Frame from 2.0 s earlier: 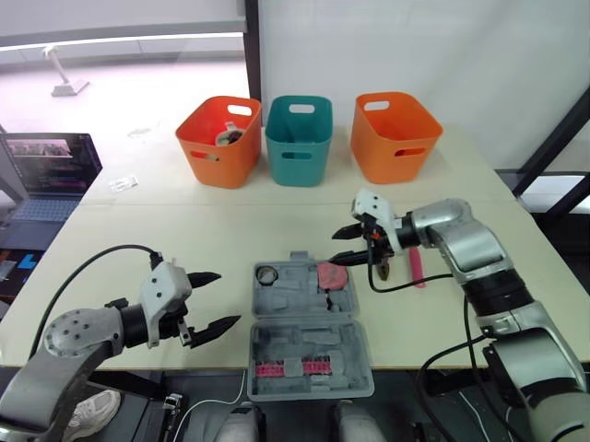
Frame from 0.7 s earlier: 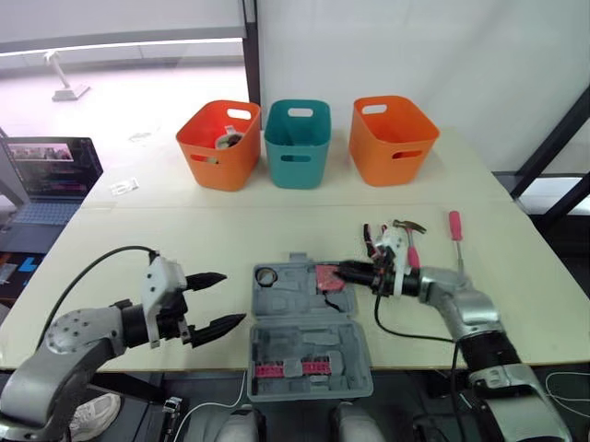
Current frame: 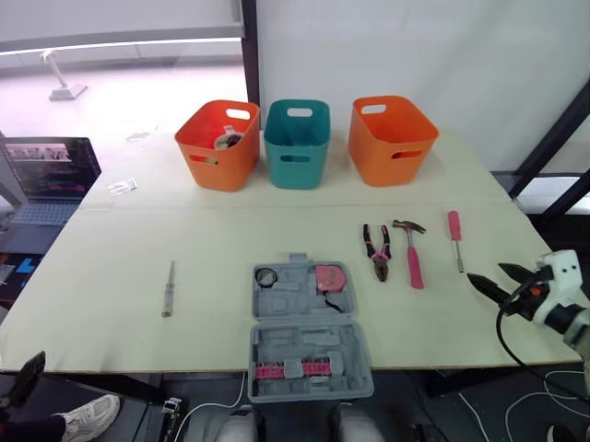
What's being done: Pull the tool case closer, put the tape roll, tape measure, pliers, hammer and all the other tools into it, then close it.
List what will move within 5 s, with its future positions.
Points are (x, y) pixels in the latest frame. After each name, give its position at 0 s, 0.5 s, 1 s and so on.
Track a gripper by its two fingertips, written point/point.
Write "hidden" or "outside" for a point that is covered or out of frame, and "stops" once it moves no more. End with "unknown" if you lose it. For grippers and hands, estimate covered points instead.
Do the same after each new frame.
pink and black pliers: (378, 252) (380, 254) (377, 253) (376, 252) (374, 249) (352, 237) (326, 223) (312, 248) (298, 273) (284, 298) (282, 299)
left gripper: (0, 356)/(43, 351) (116, 274)/(145, 299) (203, 250)/(222, 285) (218, 254)/(240, 287) (215, 259)/(239, 291) (212, 261)/(233, 296) (208, 263)/(227, 301) (202, 268)/(222, 306) (197, 273)/(218, 311) stops
right gripper: (498, 263)/(466, 274) (447, 239)/(420, 253) (397, 255)/(368, 265) (389, 264)/(360, 267) (385, 264)/(372, 267) (368, 247)/(362, 253) (348, 227)/(345, 236) (335, 248)/(332, 257) (322, 269)/(320, 277) (309, 290)/(307, 298) (300, 278)/(298, 296)

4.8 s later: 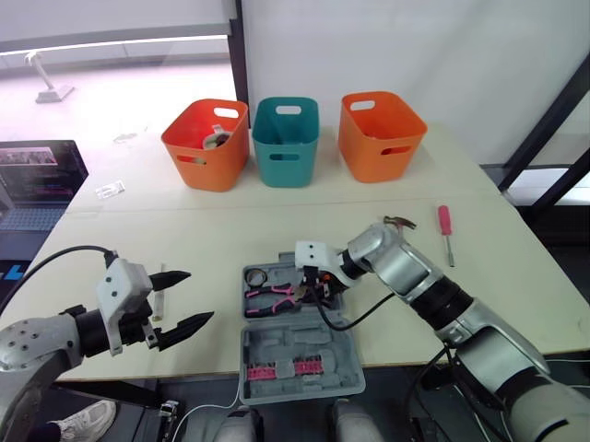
grey tool case: (298, 334) (300, 334) (299, 334) (297, 335) (298, 335) (301, 334) (300, 334) (299, 333) (297, 325) (288, 299) (288, 289)
pink and black pliers: (280, 298) (285, 301) (284, 301) (282, 302) (283, 302) (286, 302) (285, 302) (286, 301) (285, 296) (279, 274) (280, 265)
pink tape measure: hidden (321, 276) (321, 277) (319, 278) (320, 278) (322, 277) (321, 277) (322, 277) (322, 273) (313, 254) (313, 248)
black tape roll: (255, 277) (257, 277) (256, 277) (255, 278) (256, 279) (258, 278) (258, 278) (258, 277) (259, 271) (254, 252) (256, 244)
left gripper: (191, 274)/(215, 312) (195, 275)/(218, 314) (206, 275)/(226, 315) (206, 276)/(226, 313) (200, 279)/(220, 313) (211, 309)/(217, 324) (233, 328)/(232, 332) (246, 324)/(243, 328) (251, 313)/(246, 317) (245, 289)/(241, 292) (247, 278)/(242, 282)
right gripper: (306, 291)/(304, 299) (290, 260)/(289, 291) (288, 272)/(288, 275) (286, 271)/(286, 275) (319, 259)/(319, 263) (362, 276)/(362, 280) (359, 306)/(358, 310) (347, 313)/(346, 317) (339, 309)/(337, 312) (328, 286)/(327, 288) (326, 278)/(324, 280)

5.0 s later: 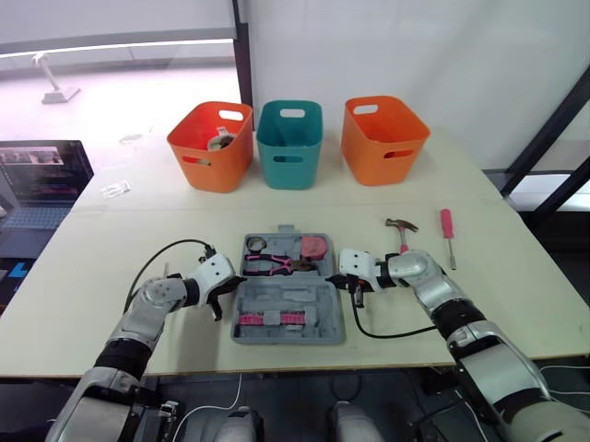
grey tool case: (288, 289) (295, 289) (304, 291) stops
pink and black pliers: (280, 265) (285, 266) (293, 267) stops
pink tape measure: (313, 248) (318, 247) (325, 248) stops
black tape roll: (256, 244) (260, 246) (266, 246) stops
left gripper: (247, 278)/(242, 282) (254, 280)/(249, 284) (261, 282)/(256, 285) (263, 282)/(258, 285) (255, 282)/(251, 285) (207, 285)/(210, 289) (96, 292)/(129, 302) (63, 292)/(107, 299) (83, 287)/(125, 286) (102, 282)/(144, 273) (141, 279)/(177, 271)
right gripper: (326, 278)/(324, 280) (334, 277)/(332, 279) (342, 278)/(340, 280) (343, 280)/(342, 281) (346, 279)/(344, 281) (374, 278)/(370, 282) (435, 242)/(416, 258) (433, 224)/(416, 247) (388, 216)/(384, 245) (344, 209)/(352, 243) (342, 212)/(346, 247)

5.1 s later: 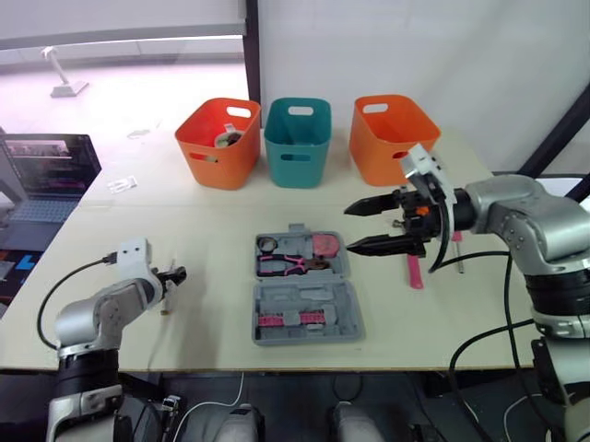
clear tester screwdriver: (169, 287) (172, 287) (180, 282) (217, 264) (246, 265) (264, 271) (282, 276) (290, 280) (294, 281) stops
left gripper: (150, 279)/(184, 271) (164, 295)/(192, 293) (173, 293)/(183, 295) (207, 269)/(212, 272) (235, 266)/(238, 271) (258, 270)/(260, 275) (279, 274)/(281, 280) (288, 278)/(289, 283) (294, 280)/(294, 285) stops
right gripper: (344, 213)/(346, 248) (348, 216)/(350, 252) (348, 218)/(349, 254) (354, 229)/(350, 265) (361, 243)/(353, 279) (364, 258)/(355, 296) (365, 268)/(355, 307) (366, 270)/(356, 307) (366, 269)/(356, 306) stops

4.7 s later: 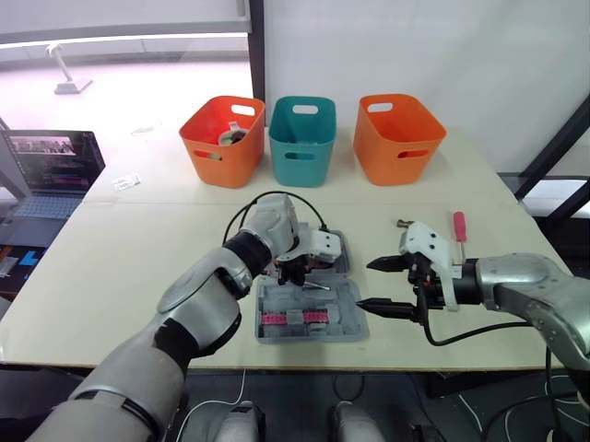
left gripper: (298, 280)/(298, 285) (298, 277)/(298, 288) (300, 273)/(300, 284) (304, 276)/(302, 280) (305, 288)/(303, 292) (273, 275)/(278, 282) (99, 293)/(135, 309) (33, 344)/(78, 346) (136, 240)/(161, 267) (223, 206)/(237, 238) (246, 210)/(256, 244)
right gripper: (366, 266)/(355, 303) (365, 263)/(354, 300) (362, 260)/(353, 298) (357, 258)/(351, 296) (355, 257)/(350, 296) (380, 256)/(370, 292) (466, 263)/(443, 282) (493, 274)/(466, 286) (419, 258)/(398, 280) (439, 285)/(409, 307) (434, 280)/(405, 301)

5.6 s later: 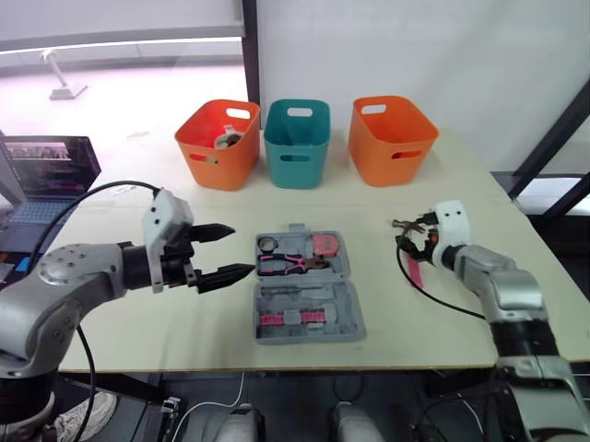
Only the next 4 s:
pink-handled hammer: (411, 253) (408, 252) (408, 267) (407, 297) (403, 312) (402, 311) (400, 311) (400, 302) (407, 283)
left gripper: (236, 230)/(256, 266) (238, 232)/(262, 267) (244, 235)/(268, 270) (252, 241)/(274, 276) (254, 242)/(275, 278) (251, 242)/(274, 278) stops
right gripper: (428, 235)/(396, 239) (415, 246)/(385, 242) (410, 260)/(395, 261) (409, 272)/(393, 286) (402, 256)/(395, 283) (385, 262)/(409, 278) (382, 288)/(402, 289) (399, 291)/(403, 293) (417, 290)/(409, 296)

